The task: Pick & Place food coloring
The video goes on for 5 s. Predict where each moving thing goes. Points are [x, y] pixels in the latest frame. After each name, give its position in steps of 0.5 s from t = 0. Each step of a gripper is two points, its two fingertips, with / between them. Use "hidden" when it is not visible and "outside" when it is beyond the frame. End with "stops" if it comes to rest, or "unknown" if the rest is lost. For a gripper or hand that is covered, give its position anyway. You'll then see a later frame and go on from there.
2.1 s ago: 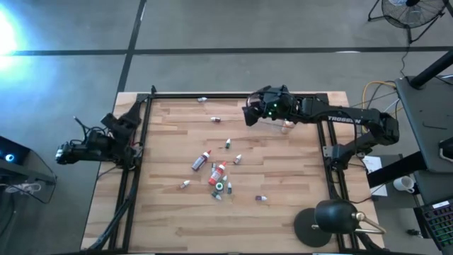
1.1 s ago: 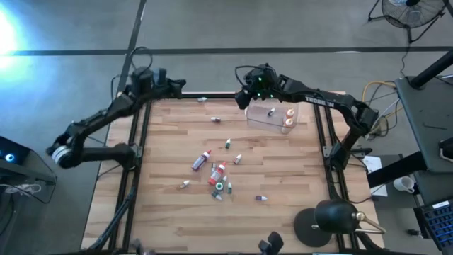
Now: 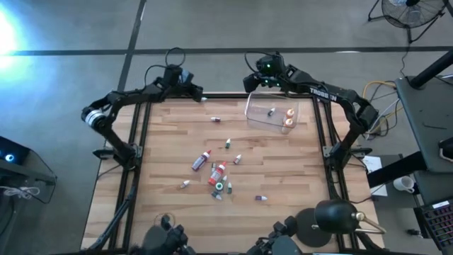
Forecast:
small blue food coloring bottle: [202, 100] [202, 100] [202, 100] [202, 100] [204, 102] [205, 105] hidden hidden [249, 86] [254, 108] [261, 127]
robot's left gripper: [203, 88]/[203, 88] [203, 95]/[203, 95] [202, 101]/[202, 101] [203, 95]/[204, 99] [203, 100]/[204, 105] [207, 103]/[208, 107] [209, 106]/[209, 107] [229, 77]/[230, 79] [252, 87]/[252, 89] [257, 108]/[257, 110] [245, 110]/[246, 115]
robot's right gripper: [246, 79]/[253, 75] [246, 79]/[253, 76] [247, 83]/[254, 79] [248, 83]/[255, 78] [248, 82]/[256, 78] [250, 82]/[258, 78] [250, 83]/[258, 79] [250, 78]/[258, 74] [260, 63]/[268, 61] [253, 68]/[260, 65] [256, 85]/[263, 80]

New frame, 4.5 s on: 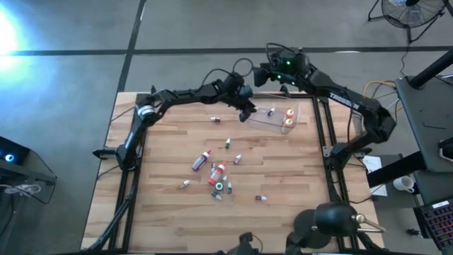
small blue food coloring bottle: [254, 108] [261, 127] [262, 127] [262, 127] [262, 127] [262, 127] [262, 127] [262, 127] hidden hidden [262, 127]
small dark red food coloring bottle: [216, 120] [216, 120] [216, 120] [216, 120] [216, 120] [218, 117] [230, 110] [249, 104] [259, 107] stops
robot's left gripper: [257, 108]/[257, 110] [245, 110]/[246, 115] [215, 114]/[214, 120] [216, 116]/[215, 121] [216, 117]/[216, 122] [217, 120]/[217, 122] [232, 105]/[232, 106] [253, 101]/[253, 103] [236, 110]/[236, 115] [213, 119]/[215, 124] [202, 126]/[204, 130]
robot's right gripper: [253, 68]/[260, 65] [256, 85]/[263, 80] [249, 106]/[256, 101] [250, 104]/[258, 99] [253, 99]/[261, 95] [253, 98]/[262, 93] [254, 96]/[262, 92] [253, 93]/[261, 89] [258, 108]/[265, 103] [262, 149]/[265, 140] [268, 192]/[268, 182]

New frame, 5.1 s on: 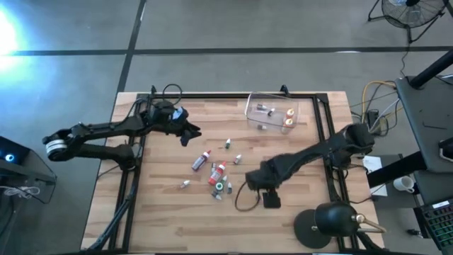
small purple food coloring bottle: [261, 198] hidden hidden hidden hidden hidden hidden [261, 111] stops
robot's left gripper: [201, 128]/[202, 132] [199, 135]/[201, 139] [199, 134]/[201, 137] [199, 132]/[201, 136] [199, 132]/[201, 135] [197, 135]/[199, 138] [197, 136]/[199, 139] [197, 136]/[199, 139] [199, 134]/[201, 137] [195, 142]/[198, 144] [198, 142]/[202, 146]
robot's right gripper: [266, 197]/[265, 187] [263, 203]/[263, 193] [263, 202]/[264, 192] [264, 202]/[264, 194] [261, 194]/[261, 192] [253, 140]/[255, 139] [266, 109]/[270, 109] [248, 132]/[254, 125] [242, 158]/[242, 149] [238, 154]/[238, 145] [247, 155]/[251, 147]

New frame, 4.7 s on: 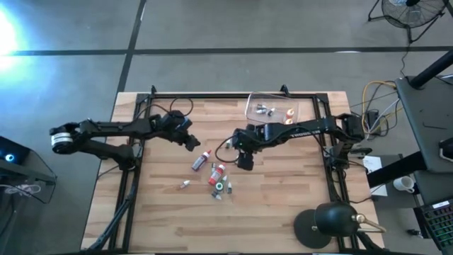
large purple bottle with red tip: [201, 161] [201, 161] [201, 161] [201, 161] [200, 162] [202, 160] [242, 111] [250, 94] [254, 99] [254, 106] [251, 111]
robot's left gripper: [199, 140]/[202, 143] [201, 147]/[204, 150] [205, 148]/[209, 151] [208, 153]/[212, 155] [206, 156]/[210, 158] [210, 152]/[213, 154] [244, 104]/[247, 107] [252, 87]/[255, 90] [262, 93]/[264, 96] [258, 101]/[260, 104] [254, 108]/[257, 111]
robot's right gripper: [240, 155]/[242, 146] [253, 154]/[258, 147] [266, 159]/[270, 151] [270, 158]/[274, 150] [270, 155]/[275, 148] [263, 144]/[268, 137] [273, 116]/[280, 110] [278, 110]/[285, 105] [274, 111]/[282, 107] stops

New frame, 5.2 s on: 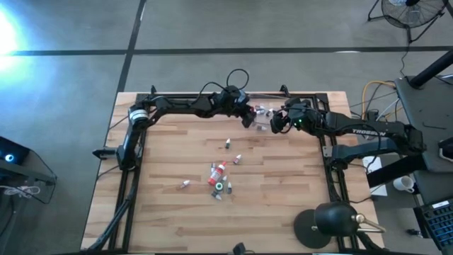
robot's left gripper: [255, 108]/[257, 111] [257, 113]/[258, 117] [255, 107]/[257, 111] [254, 112]/[255, 116] [254, 113]/[255, 117] [255, 113]/[257, 117] [254, 114]/[256, 118] [254, 112]/[256, 116] [253, 111]/[255, 117] [251, 107]/[254, 112] [226, 121]/[227, 127]

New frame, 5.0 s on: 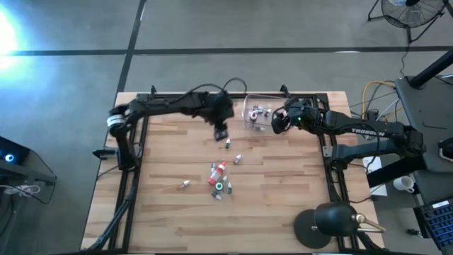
green bottle with white cap: [219, 187] [219, 187] [219, 187] [219, 187] [219, 188] [219, 188] [219, 187] [223, 167] [228, 135] [251, 89] [256, 94]
small brown food coloring bottle: [213, 168] [213, 168] hidden hidden hidden hidden hidden hidden [211, 157] [215, 146] [217, 140]
robot's left gripper: [226, 121]/[227, 127] [214, 162]/[212, 169] [218, 176]/[217, 184] [220, 180]/[218, 187] [221, 184]/[219, 191] [224, 186]/[221, 193] [225, 186]/[222, 193] [223, 180]/[222, 184] [229, 128]/[230, 132] [250, 83]/[252, 87] [256, 96]/[257, 99]

